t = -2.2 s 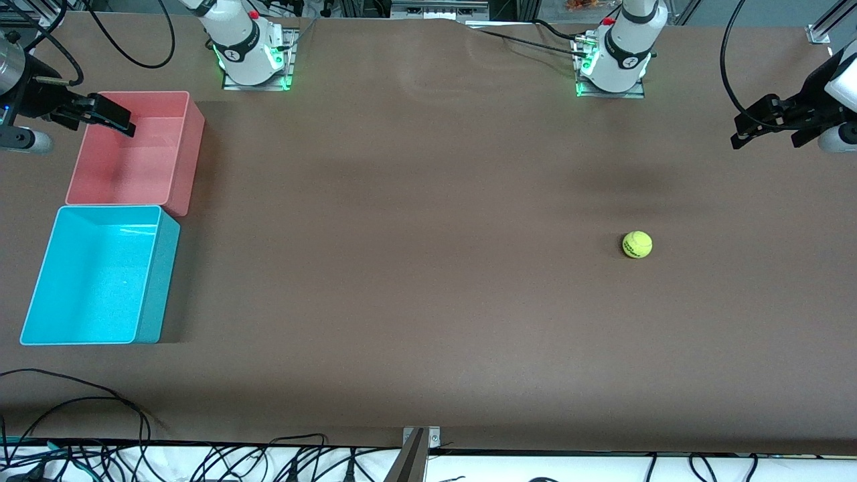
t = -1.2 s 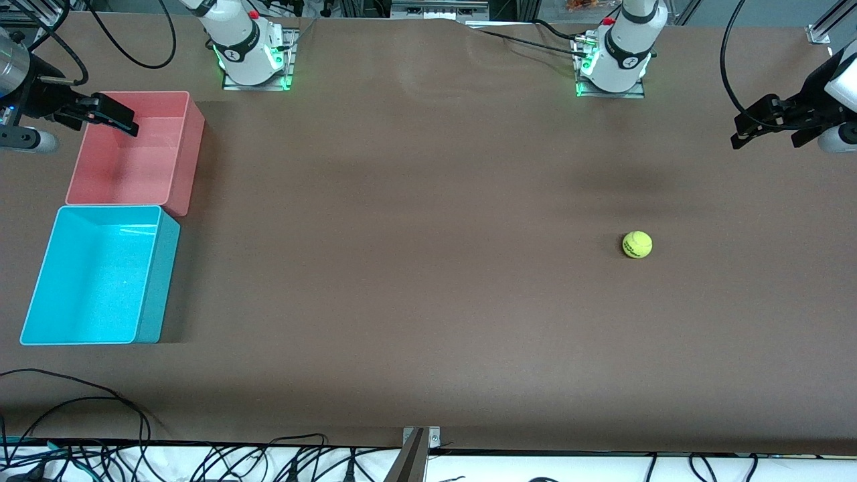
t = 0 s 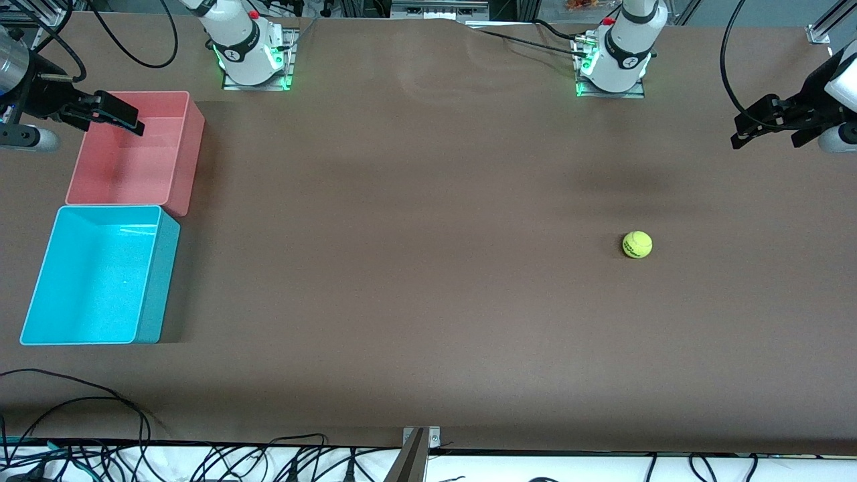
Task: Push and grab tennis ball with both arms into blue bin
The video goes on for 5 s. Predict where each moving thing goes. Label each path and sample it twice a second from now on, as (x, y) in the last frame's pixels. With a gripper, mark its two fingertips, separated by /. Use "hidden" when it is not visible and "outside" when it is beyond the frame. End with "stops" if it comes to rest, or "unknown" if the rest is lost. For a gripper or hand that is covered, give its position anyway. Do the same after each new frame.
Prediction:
robot's left gripper: (736, 142)/(791, 141) (736, 142)/(791, 141) (736, 142)/(792, 141) (744, 144)/(800, 143) (753, 149)/(787, 150) (757, 153)/(757, 153) (759, 177)/(760, 177) (734, 199)/(734, 200) (711, 207)/(712, 207) (691, 221)/(691, 221) (676, 234)/(676, 234)

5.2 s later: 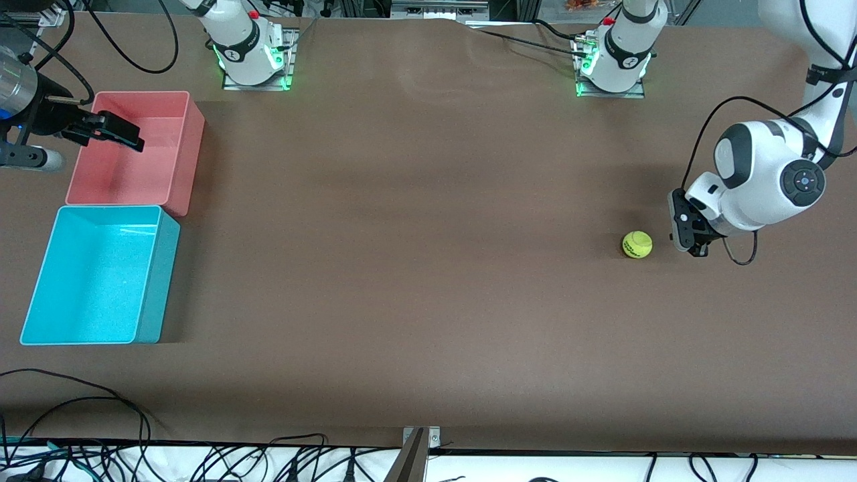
yellow tennis ball: (637, 245) (637, 245) (637, 245) (636, 245) (618, 244) (549, 242) (475, 243) (414, 247) (365, 253) (332, 256) (314, 254)
robot's left gripper: (675, 239)/(675, 239) (663, 247)/(663, 247) (660, 247)/(660, 247) (659, 248)/(659, 248) (637, 249)/(637, 249) (573, 242)/(573, 243) (596, 247)/(596, 248) (658, 236)/(658, 236) (702, 151)/(713, 159) (731, 89)/(772, 103) (741, 76)/(800, 85)
robot's right gripper: (90, 142)/(140, 146) (93, 139)/(143, 143) (93, 139)/(143, 143) (93, 139)/(143, 143) (93, 139)/(143, 143) (93, 139)/(143, 143) (97, 142)/(147, 146) (146, 172)/(193, 172) (213, 212)/(255, 208) (248, 247)/(287, 242) (275, 259)/(311, 253)

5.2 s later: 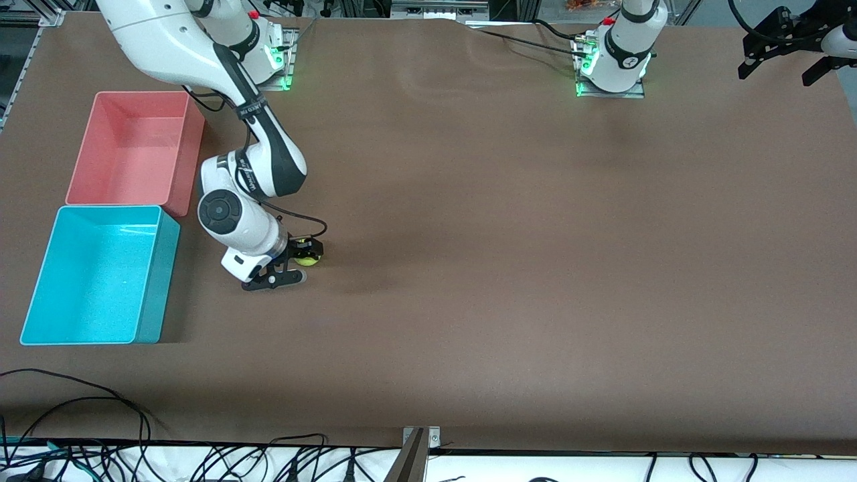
yellow tennis ball: (307, 253) (305, 257) (304, 263) (305, 265) (302, 262) (274, 252) (188, 237) (119, 236) (112, 238) (135, 234) (143, 232)
robot's left gripper: (743, 74)/(802, 80) (739, 82)/(797, 87) (750, 89)/(808, 93) (758, 95)/(818, 99) (756, 100)/(815, 103) stops
robot's right gripper: (280, 263)/(316, 256) (284, 251)/(317, 245) (287, 257)/(317, 252) (289, 271)/(322, 265) (296, 269)/(319, 265) (268, 261)/(293, 256) (180, 248)/(205, 236) (98, 245)/(123, 231) (113, 249)/(134, 235) (137, 241)/(155, 228) (123, 245)/(150, 226)

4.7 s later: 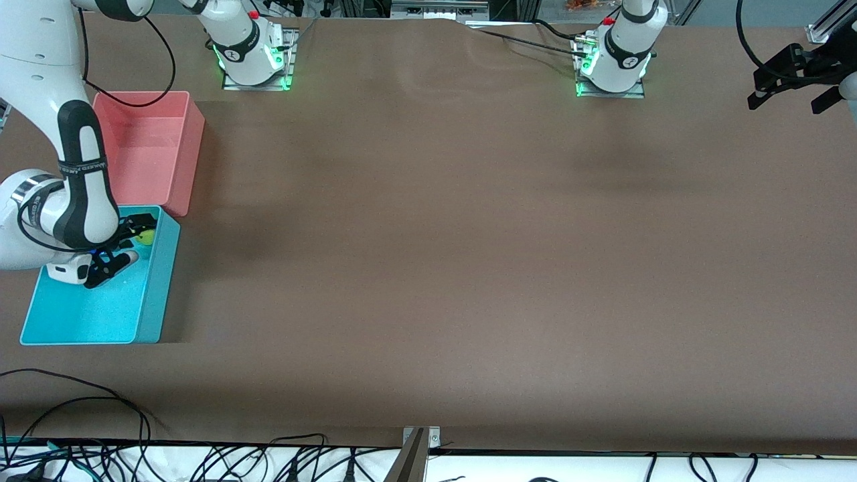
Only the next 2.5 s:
robot's right gripper: (132, 244)/(158, 225) (111, 235)/(139, 215) (99, 202)/(137, 192) (86, 183)/(134, 180) (52, 149)/(105, 147) (36, 129)/(91, 128)

